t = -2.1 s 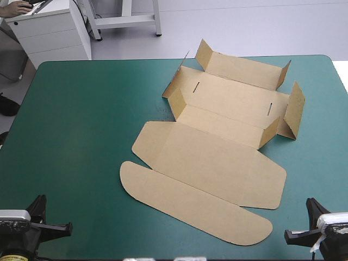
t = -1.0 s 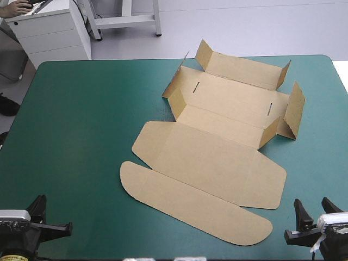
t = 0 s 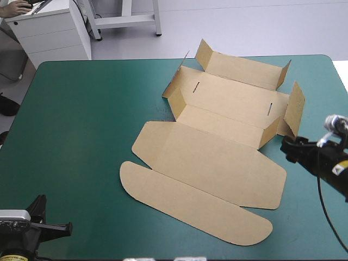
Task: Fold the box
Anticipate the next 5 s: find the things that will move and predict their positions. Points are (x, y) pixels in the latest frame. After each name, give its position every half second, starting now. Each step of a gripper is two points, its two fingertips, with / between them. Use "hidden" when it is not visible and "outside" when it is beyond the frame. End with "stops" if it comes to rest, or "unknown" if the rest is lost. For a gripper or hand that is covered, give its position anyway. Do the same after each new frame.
brown cardboard box: (216, 142) (216, 142) (216, 142) (217, 143) (216, 142) (213, 142) (196, 156) (184, 162) (182, 166) (180, 171) (179, 172)
right gripper: (286, 140)/(304, 138) (265, 123)/(288, 135) (262, 129)/(282, 142) (267, 138)/(270, 139) (265, 128)/(268, 129) (247, 104)/(249, 106) (220, 106)/(222, 105) (191, 104)/(192, 102) (185, 109)/(186, 105) (178, 114)/(180, 108) (188, 114)/(194, 103)

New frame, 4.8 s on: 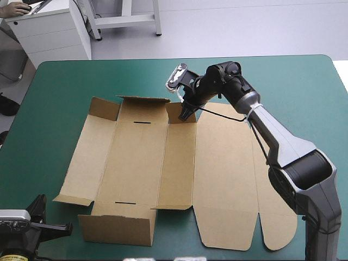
brown cardboard box: (179, 172) (179, 172) (179, 172) (179, 172) (179, 172) (179, 172) (180, 172) (182, 172) (186, 173) stops
left gripper: (40, 195)/(44, 195) (31, 195)/(53, 194) (23, 188)/(53, 187) (28, 143)/(55, 142) (52, 131)/(68, 138) (68, 152)/(78, 158) (78, 160)/(87, 166) (88, 165)/(94, 170) (97, 172)/(100, 175) (98, 176)/(100, 179) (101, 170)/(103, 173)
right gripper: (181, 116)/(185, 104) (199, 110)/(209, 100) (230, 123)/(240, 113) (263, 169)/(272, 153) (270, 190)/(279, 170) (279, 211)/(287, 185) (286, 227)/(293, 197) (289, 234)/(296, 202) stops

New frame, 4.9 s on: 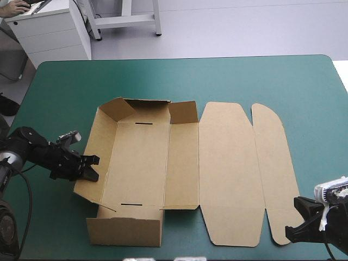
brown cardboard box: (187, 172) (190, 174) (193, 176) (195, 180) (196, 188) stops
left gripper: (97, 176)/(98, 179) (114, 153)/(116, 155) (132, 129)/(134, 131) (149, 114)/(151, 115) (162, 127)/(165, 127) stops
right gripper: (288, 231)/(296, 200) (288, 231)/(296, 201) (288, 232)/(296, 203) (288, 232)/(296, 204) (288, 232)/(296, 204) (289, 232)/(295, 204) (291, 222)/(291, 198) (284, 183)/(284, 163) (274, 133)/(277, 116) (264, 87)/(269, 73) (257, 110)/(265, 110)

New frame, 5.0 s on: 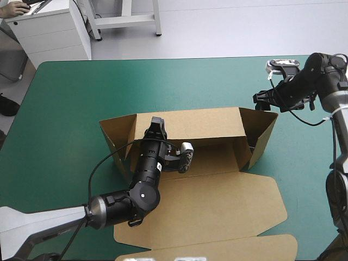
brown cardboard box: (196, 188) (195, 189) (194, 189) (191, 190) (190, 190) (190, 190) (192, 188) (196, 184) (201, 176) (196, 169) (196, 169)
left gripper: (162, 128)/(165, 129) (162, 129)/(164, 129) (162, 129)/(164, 129) (160, 129)/(163, 129) (160, 129)/(163, 129) (160, 129)/(163, 129) (162, 126)/(163, 131) (162, 120)/(163, 137) (172, 123)/(172, 143) (177, 131)/(174, 149) (157, 124)/(164, 162)
right gripper: (257, 110)/(265, 109) (254, 125)/(259, 123) (250, 140)/(253, 138) (241, 152)/(241, 148) (233, 158)/(232, 153) (228, 146)/(231, 144) (234, 141)/(243, 136) (236, 136)/(244, 133) (238, 125)/(243, 123) (234, 116)/(239, 114) (233, 115)/(238, 113)

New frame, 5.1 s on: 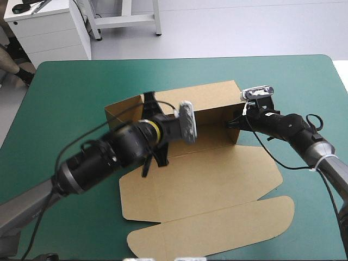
brown cardboard box: (196, 169) (196, 169) (197, 169) (197, 171) (198, 175) (198, 180) stops
left gripper: (152, 122)/(162, 164) (125, 122)/(130, 152) (98, 122)/(99, 141) (77, 121)/(75, 132) stops
right gripper: (233, 115)/(238, 113) (233, 115)/(238, 113) (234, 116)/(239, 114) (235, 117)/(239, 115) (238, 121)/(243, 121) (241, 126)/(246, 126) (240, 126)/(245, 126) (234, 118)/(245, 119) (227, 109)/(254, 109) (231, 109)/(257, 108) (234, 113)/(256, 112)

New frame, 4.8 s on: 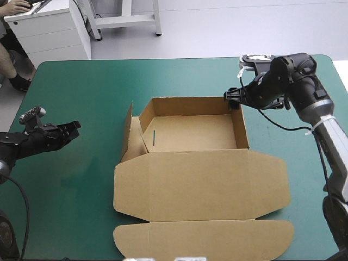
brown cardboard box: (199, 179) (199, 179) (199, 179) (198, 169) (197, 147) (191, 147) (190, 146) (202, 146) (206, 154) (208, 155) (207, 158)
left gripper: (78, 123)/(77, 133) (78, 123)/(76, 133) (77, 123)/(76, 133) (77, 123)/(75, 133) (81, 126)/(79, 134) (98, 125)/(96, 131) (116, 120)/(116, 123) (138, 99)/(138, 104) (144, 96)/(145, 101) (152, 105)/(152, 110) (158, 112)/(158, 118)
right gripper: (233, 108)/(259, 108) (235, 118)/(253, 117) (237, 127)/(247, 126) (242, 123)/(247, 122) (250, 101)/(254, 101) (247, 100)/(252, 100) (245, 98)/(250, 98) (248, 97)/(253, 96) (246, 101)/(251, 101) (246, 101)/(251, 101) (240, 103)/(245, 102)

